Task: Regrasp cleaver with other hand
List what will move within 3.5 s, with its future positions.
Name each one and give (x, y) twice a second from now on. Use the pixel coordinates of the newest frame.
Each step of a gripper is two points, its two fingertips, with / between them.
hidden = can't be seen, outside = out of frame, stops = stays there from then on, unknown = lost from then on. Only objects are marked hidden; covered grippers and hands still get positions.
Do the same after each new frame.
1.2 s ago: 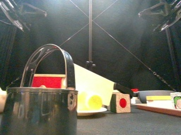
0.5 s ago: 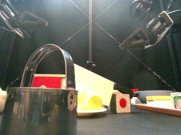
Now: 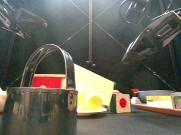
toy cleaver with black handle: (94, 85) (94, 85) (95, 86) (94, 86) (92, 86) (90, 85) (87, 83) (86, 83)
yellow toy corn: (90, 101) (90, 101) (88, 102) (86, 102) (85, 102) (84, 102) stops
left gripper: (46, 25)/(45, 23) (48, 30)/(46, 25) (48, 30)/(46, 25) (48, 30)/(46, 25) (48, 30)/(46, 25) (48, 30)/(46, 26) (51, 34)/(48, 29) (54, 38)/(52, 32)
right gripper: (124, 63)/(122, 61) (124, 78)/(121, 76) (126, 88)/(119, 85) (125, 90)/(119, 87) (123, 90)/(118, 87) (120, 88)/(116, 85) (116, 84)/(113, 82) (115, 83)/(112, 81)

